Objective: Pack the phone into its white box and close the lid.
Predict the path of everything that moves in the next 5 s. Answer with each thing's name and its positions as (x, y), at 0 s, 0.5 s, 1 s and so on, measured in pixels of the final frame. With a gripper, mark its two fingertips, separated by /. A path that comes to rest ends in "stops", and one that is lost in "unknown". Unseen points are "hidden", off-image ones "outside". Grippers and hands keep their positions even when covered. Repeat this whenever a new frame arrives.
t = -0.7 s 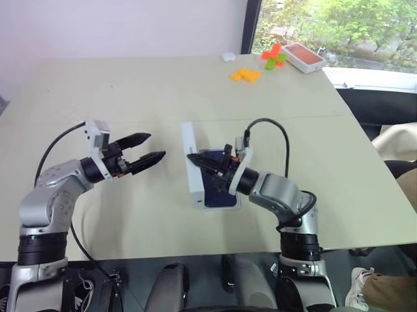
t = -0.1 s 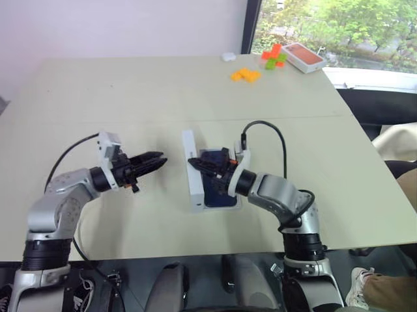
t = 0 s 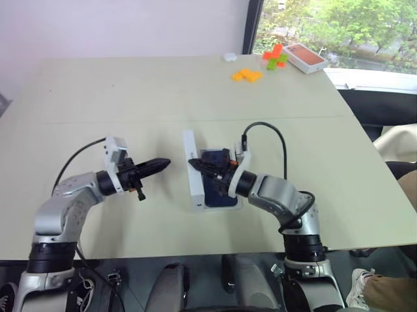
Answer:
white box lid with blue phone picture: (194, 168) (200, 170) (207, 171) (215, 174) (220, 176) (222, 176) (226, 176) (229, 175) stops
left gripper: (171, 161)/(169, 160) (188, 168)/(187, 166) (201, 170)/(200, 169) (212, 167)/(211, 166) (209, 166)/(208, 165) (204, 181)/(203, 179) (205, 184)/(204, 183) (209, 182)/(207, 181) (208, 177)/(207, 175) (206, 165)/(205, 163) (207, 153)/(204, 149)
right gripper: (188, 161)/(195, 162) (193, 158)/(202, 161) (206, 160)/(215, 159) (225, 164)/(238, 156) (239, 166)/(252, 156) (244, 166)/(248, 162) (245, 167)/(246, 165) (245, 167)/(246, 165) (247, 164)/(248, 162) (250, 155)/(251, 153) (246, 146)/(249, 142)

